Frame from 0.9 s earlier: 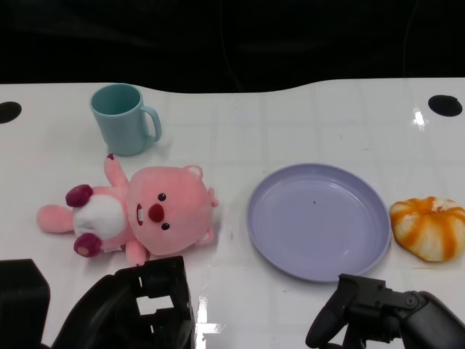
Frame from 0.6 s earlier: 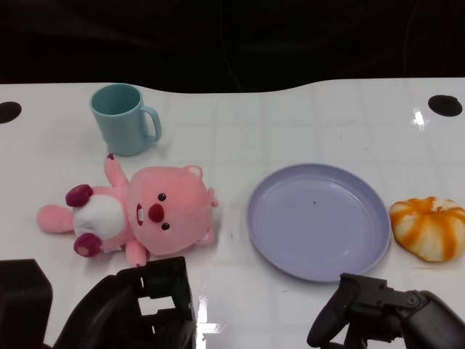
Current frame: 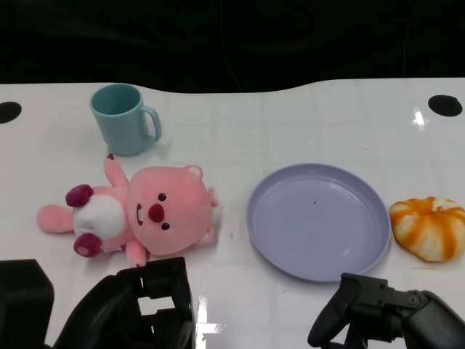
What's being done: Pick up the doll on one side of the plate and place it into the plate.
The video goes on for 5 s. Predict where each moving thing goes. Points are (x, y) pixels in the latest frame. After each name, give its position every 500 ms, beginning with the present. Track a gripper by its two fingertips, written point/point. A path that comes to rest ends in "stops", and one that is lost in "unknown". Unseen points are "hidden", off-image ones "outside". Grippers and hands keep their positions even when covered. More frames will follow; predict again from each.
pink plush doll: (135, 212) (135, 212) (135, 212) (135, 212) (135, 212) (134, 210) (132, 208) (129, 204) (137, 211) (157, 206) (207, 184)
left gripper: (186, 345)/(181, 293) (199, 334)/(204, 278) (186, 292)/(190, 214) (158, 263)/(157, 159) (121, 242)/(131, 141) (114, 237)/(126, 153) (116, 235)/(126, 170) (116, 230)/(122, 185) (122, 234)/(129, 187) (141, 230)/(146, 178) (189, 208)/(198, 151)
right gripper: (326, 347)/(311, 343) (326, 347)/(311, 343) (323, 346)/(307, 342) (322, 345)/(307, 342) (322, 345)/(307, 342) (321, 346)/(305, 343) (320, 348)/(303, 344) (320, 348)/(302, 346) (320, 348)/(302, 346) (319, 348)/(301, 344) (317, 348)/(299, 344)

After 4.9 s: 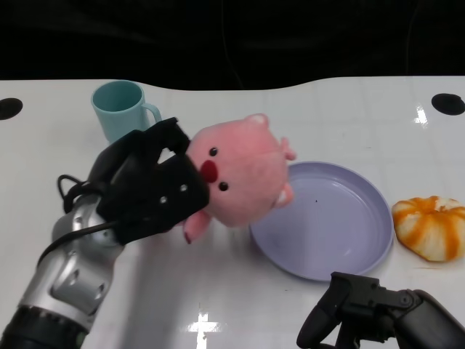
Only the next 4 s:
pink plush doll: (196, 180) (250, 197) (305, 213) (324, 219) (321, 218) (317, 217) stops
left gripper: (177, 207)/(187, 151) (235, 212)/(242, 153) (292, 217)/(297, 156) (300, 219)/(306, 159) (275, 218)/(284, 161) (249, 217)/(262, 164) (226, 261)/(239, 209) (203, 315)/(216, 265) (189, 348)/(202, 299)

